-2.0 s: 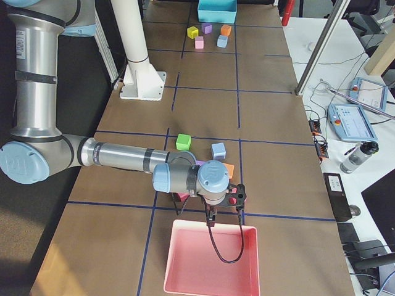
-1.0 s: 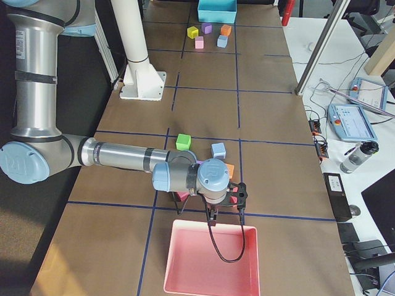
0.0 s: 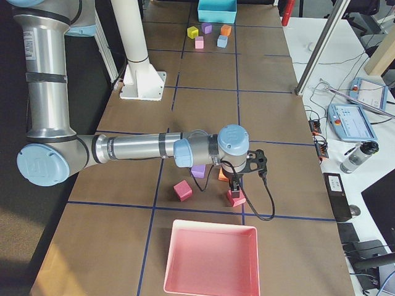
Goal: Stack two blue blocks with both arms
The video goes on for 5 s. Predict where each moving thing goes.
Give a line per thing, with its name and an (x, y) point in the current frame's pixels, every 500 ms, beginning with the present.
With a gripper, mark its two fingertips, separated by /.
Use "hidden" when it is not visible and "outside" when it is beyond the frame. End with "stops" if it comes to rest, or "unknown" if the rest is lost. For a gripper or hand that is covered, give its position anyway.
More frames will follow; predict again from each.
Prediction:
light blue block: hidden hidden (218, 151) (218, 151) (218, 151) (219, 150) (220, 149) (220, 147) (226, 123) (223, 100) (222, 86)
robot's right gripper: (232, 172)/(234, 194) (237, 145)/(241, 164) (235, 135)/(237, 151) (226, 137)/(228, 152) (220, 139)/(222, 153) (218, 143)/(220, 156) (216, 144)/(218, 157) (217, 143)/(219, 152) (223, 118)/(224, 126) (221, 92)/(221, 99) (221, 83)/(220, 88)

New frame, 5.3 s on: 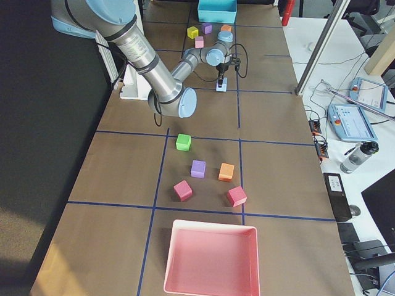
robot's left gripper: outside outside outside outside (230, 1)/(226, 6) (230, 16)/(226, 22) (228, 28)/(225, 34) (226, 34)/(222, 40) (223, 37)/(219, 43) (222, 37)/(221, 40) (226, 31)/(225, 35)
robot's right gripper: (220, 81)/(219, 87) (218, 82)/(218, 88) (220, 79)/(218, 88) (227, 70)/(225, 80) (230, 68)/(229, 79) (237, 84)/(239, 96) (241, 97)/(246, 110) (243, 101)/(247, 115) (244, 103)/(247, 117) (245, 105)/(248, 120) (232, 133)/(237, 151)

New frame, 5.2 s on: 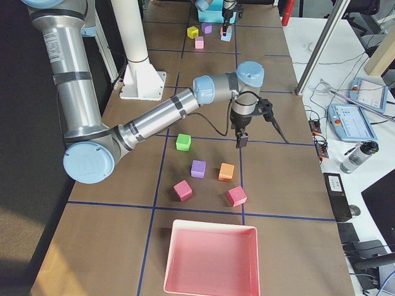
light blue block: (226, 35) (222, 47) (222, 58) (222, 70) (221, 74) stops
robot's left gripper: (226, 33)/(225, 37) (220, 44)/(220, 48) (222, 54)/(222, 58) (220, 67)/(220, 71) (218, 72)/(218, 76) (219, 73)/(218, 77) (219, 73)/(218, 78) (219, 73)/(219, 78) (221, 71)/(220, 79) (221, 59)/(221, 67) (221, 38)/(220, 44)
robot's right gripper: (225, 145)/(229, 164) (220, 160)/(223, 180) (211, 172)/(213, 193) (207, 180)/(209, 202) (209, 180)/(209, 202) (209, 180)/(210, 202) (209, 179)/(210, 202) (209, 179)/(210, 202) (209, 180)/(210, 202) (209, 180)/(210, 202) (208, 183)/(208, 205)

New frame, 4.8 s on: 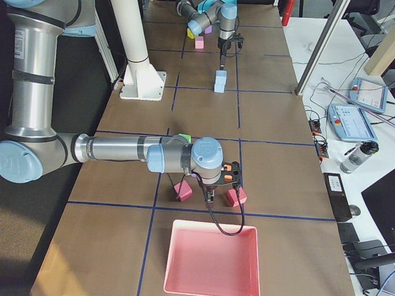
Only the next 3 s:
robot's left gripper: (220, 48)/(220, 55) (226, 27)/(224, 34) (230, 3)/(228, 9) outside outside stops

